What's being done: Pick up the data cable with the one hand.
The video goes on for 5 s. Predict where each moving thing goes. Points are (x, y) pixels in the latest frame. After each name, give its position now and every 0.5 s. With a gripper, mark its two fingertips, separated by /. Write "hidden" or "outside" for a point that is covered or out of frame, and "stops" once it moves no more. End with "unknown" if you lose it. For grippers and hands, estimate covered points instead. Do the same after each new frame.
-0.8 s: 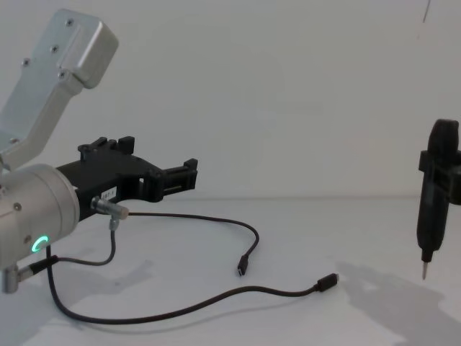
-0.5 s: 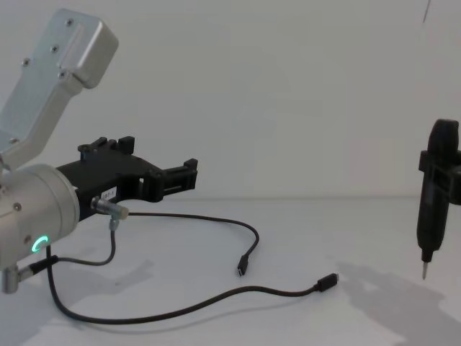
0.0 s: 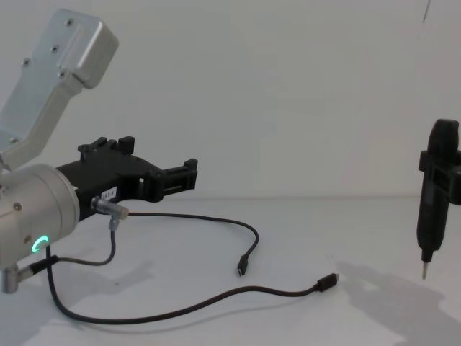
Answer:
left gripper: (192, 165)/(128, 143) (192, 165)/(128, 143) (204, 173)/(142, 147) (230, 198)/(175, 164) (252, 246)/(208, 202) (254, 270)/(215, 226) (256, 295)/(221, 250) (258, 303)/(223, 259) (267, 301)/(236, 264) (262, 291)/(246, 270) (259, 279)/(248, 262)

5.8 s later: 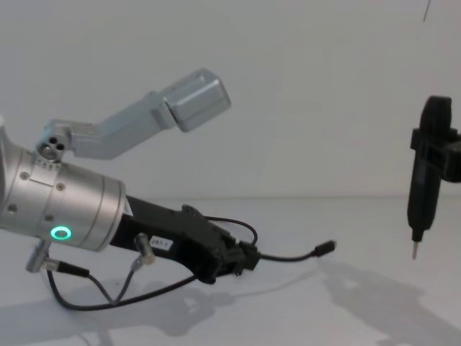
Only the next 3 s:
black data cable: (174, 258) (173, 244) (172, 239) stops
black voltage tester pen: (428, 171) (405, 133) (396, 86) (386, 85) (377, 84) (370, 91) (366, 95)
left gripper: (254, 260)/(251, 251) (250, 226)/(249, 217) (249, 215)/(248, 205) (249, 213)/(247, 202) stops
right gripper: (427, 144)/(416, 138) (404, 107)/(394, 101) (394, 58)/(386, 53) (385, 56)/(378, 51) (377, 53)/(370, 49) (369, 61)/(362, 57) (365, 64)/(358, 60)

